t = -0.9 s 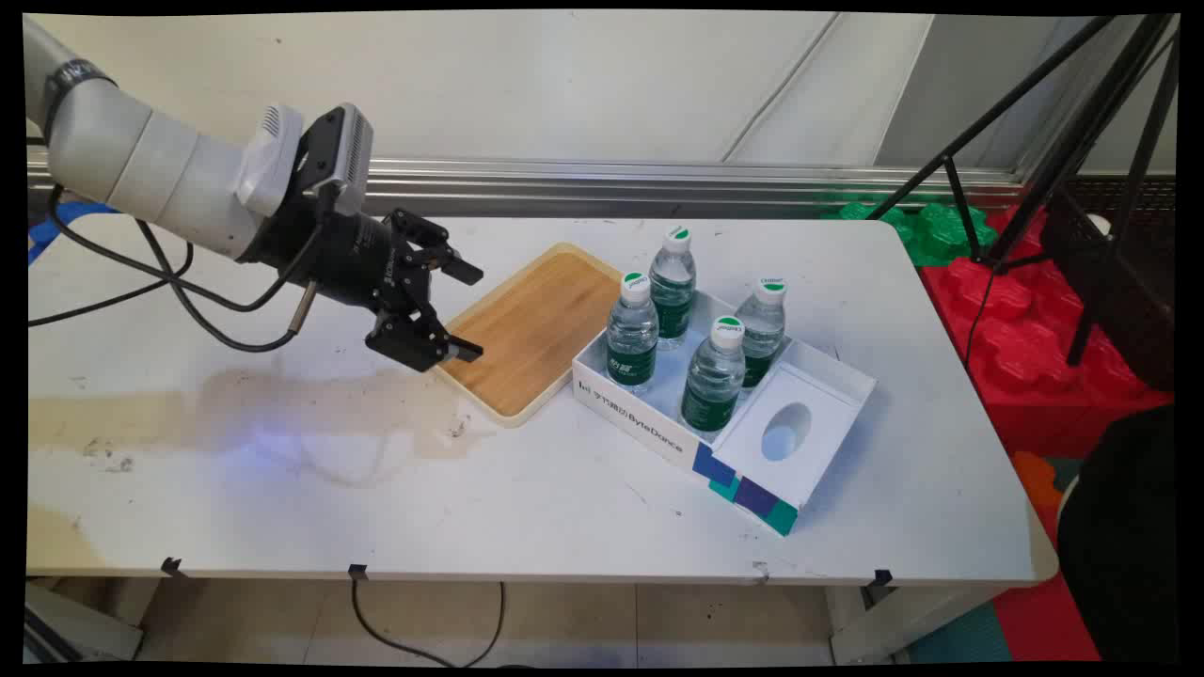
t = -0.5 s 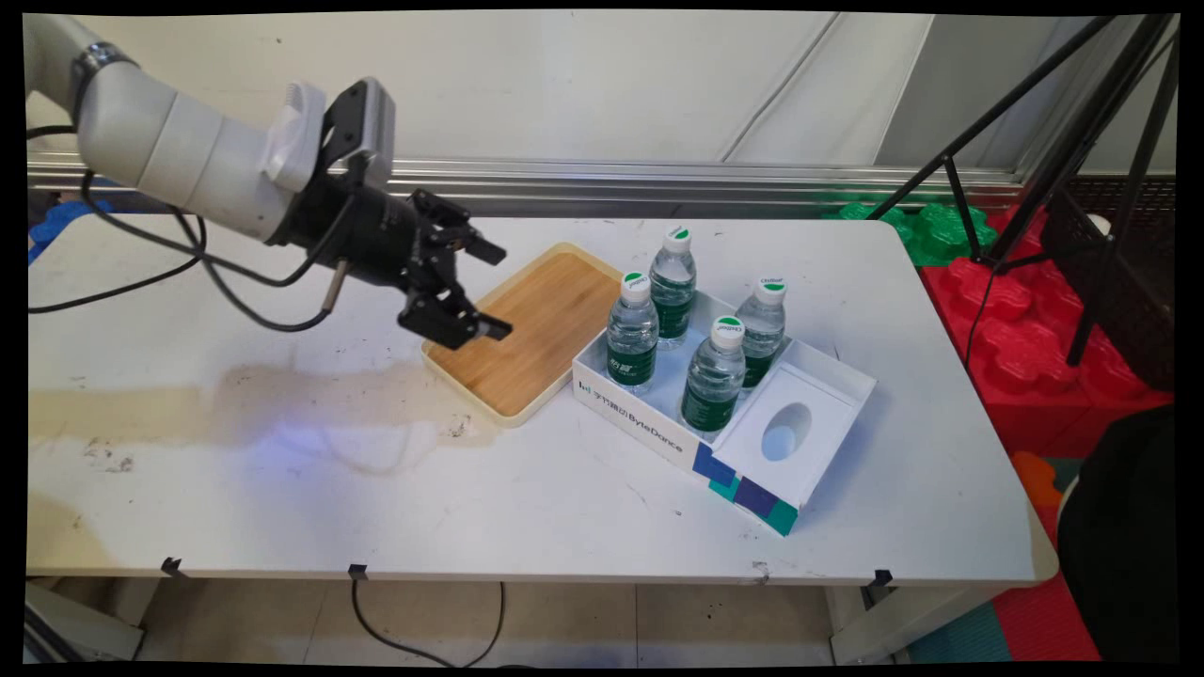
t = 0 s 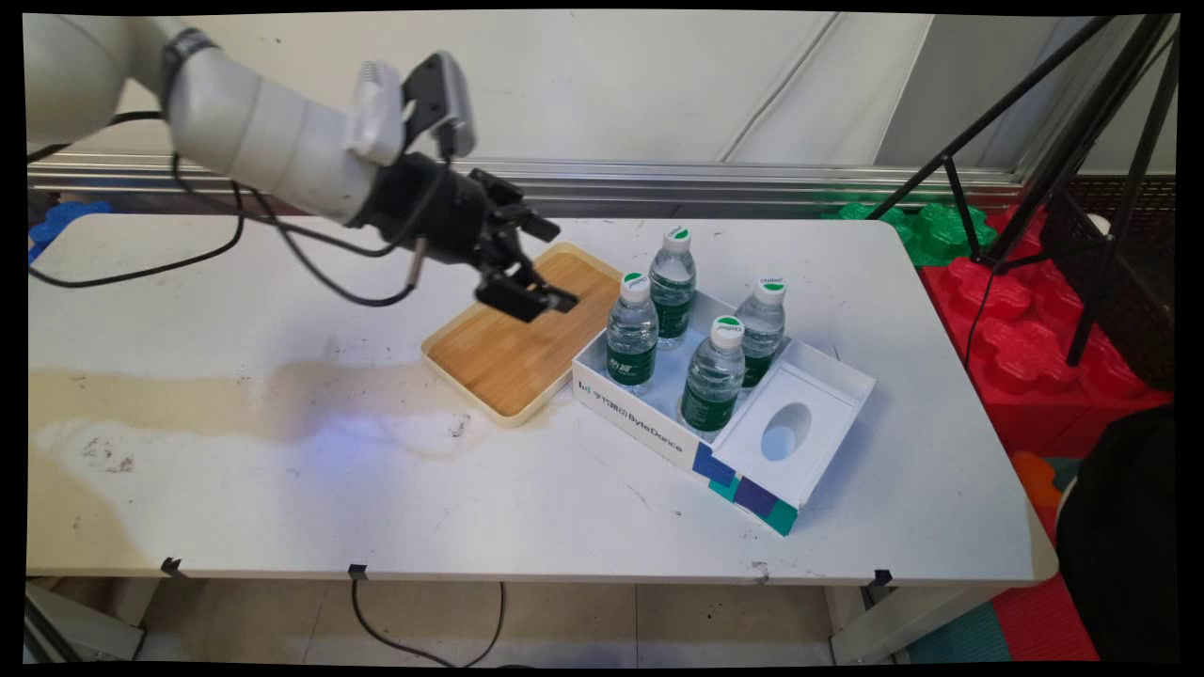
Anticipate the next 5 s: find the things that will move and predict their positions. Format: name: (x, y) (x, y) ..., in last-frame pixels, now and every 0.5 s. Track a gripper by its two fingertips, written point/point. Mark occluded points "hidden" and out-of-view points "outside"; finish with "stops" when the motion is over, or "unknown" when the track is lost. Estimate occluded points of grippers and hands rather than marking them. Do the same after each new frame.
water bottle with green label: (632, 335) (632, 335) (632, 335) (632, 335) (632, 335) (627, 328) (610, 271) (548, 233) (500, 208) (494, 213) (504, 229)
black two-finger gripper: (576, 303)/(559, 231) (623, 308)/(598, 240) (640, 328)/(615, 263) (653, 345)/(631, 282) (661, 349)/(643, 298) (650, 339)/(640, 304) (636, 284)/(625, 250) (575, 243)/(564, 210) (529, 215)/(517, 183) (520, 217)/(509, 187) (529, 233)/(517, 203)

